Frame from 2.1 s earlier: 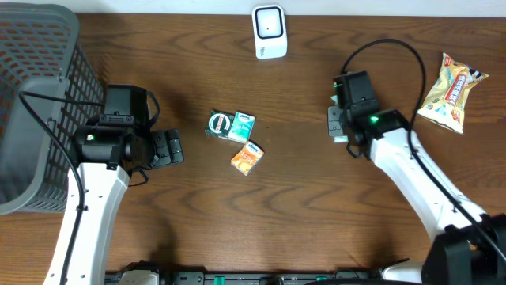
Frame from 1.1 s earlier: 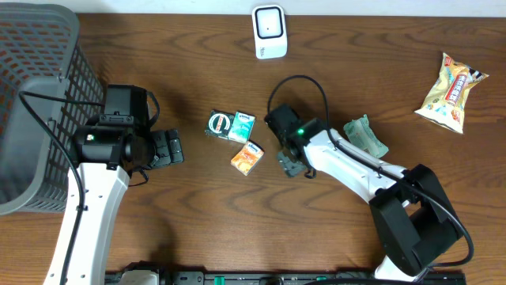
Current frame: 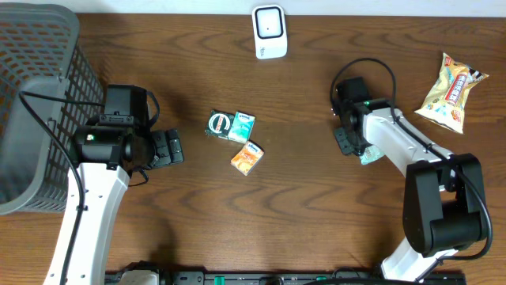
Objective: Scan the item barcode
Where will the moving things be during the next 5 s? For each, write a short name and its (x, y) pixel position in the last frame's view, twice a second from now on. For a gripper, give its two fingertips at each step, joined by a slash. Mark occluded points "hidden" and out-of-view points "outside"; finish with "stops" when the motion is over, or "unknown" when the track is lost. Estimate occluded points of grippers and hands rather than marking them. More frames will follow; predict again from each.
light teal soft packet: (364, 144) (364, 144) (364, 144) (364, 144) (345, 146) (328, 148) (328, 148) (327, 147) (327, 147) (323, 145) (317, 143)
robot's right gripper: (350, 145)/(364, 139) (296, 132)/(304, 130) (306, 123)/(326, 119) (346, 137)/(379, 124) (310, 139)/(333, 133) (299, 135)/(321, 132) (290, 140)/(310, 143) (332, 168)/(339, 169) (351, 168)/(351, 168) (346, 157)/(346, 157) (323, 123)/(325, 124)

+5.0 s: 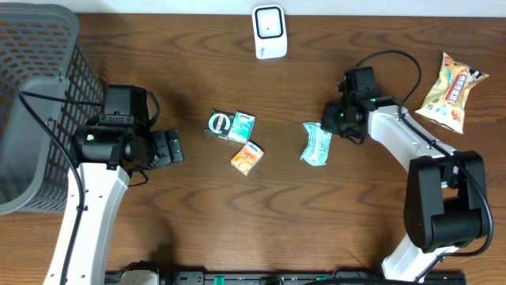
light teal soft packet: (317, 143) (317, 143) (317, 143) (308, 134) (298, 126) (291, 130) (292, 144) (298, 144) (299, 146) (299, 146) (294, 129)
robot's right gripper: (325, 123)/(326, 123) (319, 121)/(337, 125) (296, 142)/(332, 141) (318, 148)/(324, 148) (307, 132)/(308, 132) (281, 132)/(281, 132) (299, 144)/(311, 151) (319, 128)/(338, 132) (288, 144)/(308, 141) (296, 152)/(299, 152) (290, 129)/(293, 128)

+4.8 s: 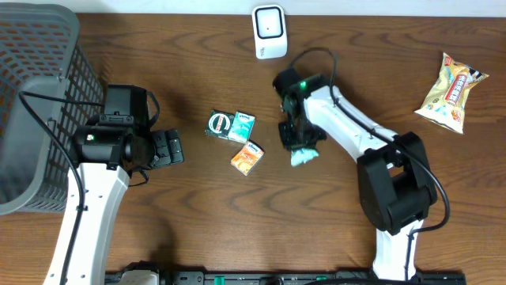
light teal soft packet: (300, 143) (285, 108) (281, 62) (269, 28) (266, 21) (295, 26) (390, 40) (421, 89) stops
robot's right gripper: (296, 147)/(300, 146) (282, 111)/(285, 110) (279, 63)/(283, 63) (266, 11)/(269, 10) (266, 31)/(269, 30) (289, 32)/(292, 32) (399, 53)/(403, 53) (415, 80)/(442, 86) (379, 80)/(412, 88) (324, 63)/(353, 70) (259, 99)/(290, 93)

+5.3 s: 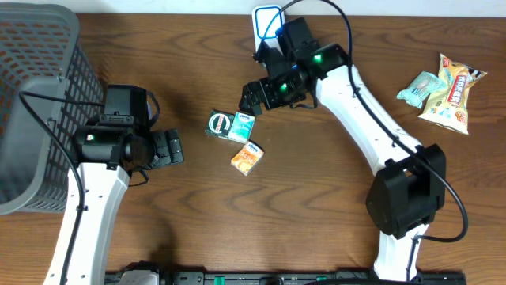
small orange tissue pack: (247, 158) (247, 158) (247, 158) (252, 156) (261, 152) (269, 149) stops
robot's right gripper: (242, 106)/(273, 97) (236, 143)/(264, 138) (232, 165)/(249, 160) (251, 175)/(262, 172) (299, 150)/(314, 148) (271, 152)/(281, 150) (270, 152)/(273, 151) (281, 145)/(281, 145) (286, 154)/(286, 154) (316, 144)/(316, 144) (296, 130)/(296, 130)

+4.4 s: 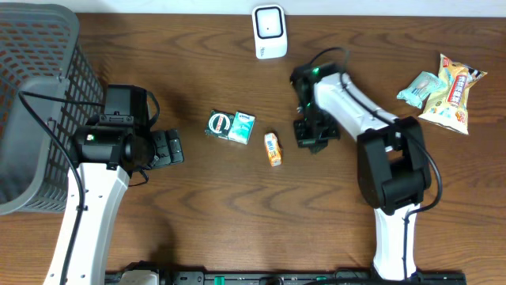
small orange tissue pack: (273, 149) (273, 149) (273, 149) (273, 149) (274, 149) (281, 149) (290, 148) stops
robot's right gripper: (314, 150)/(314, 150) (304, 129)/(304, 129) (261, 137)/(261, 137) (250, 151)/(250, 151) (271, 140)/(271, 140) (286, 136)/(286, 136) (289, 139)/(302, 134) (270, 144)/(289, 137) (269, 152)/(290, 142) (273, 154)/(289, 147) (287, 152)/(287, 152)

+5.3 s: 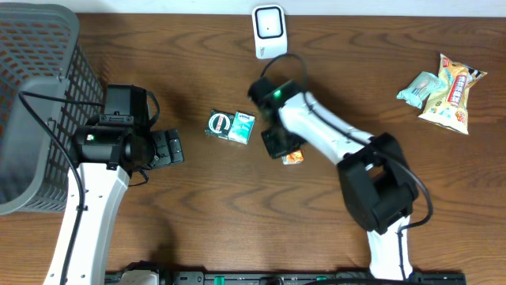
small orange tissue pack: (291, 150) (284, 144) (301, 146) (310, 147) (309, 148) (304, 148) (292, 140) (294, 126) (299, 123) (303, 120) (303, 120)
robot's right gripper: (286, 151)/(286, 151) (281, 139)/(281, 139) (316, 141)/(324, 146) (317, 135)/(329, 138) (308, 146)/(317, 148) (306, 151)/(306, 151) (294, 140)/(294, 140) (297, 122)/(297, 122) (308, 117)/(308, 117) (305, 120)/(305, 120) (304, 120)/(304, 120)

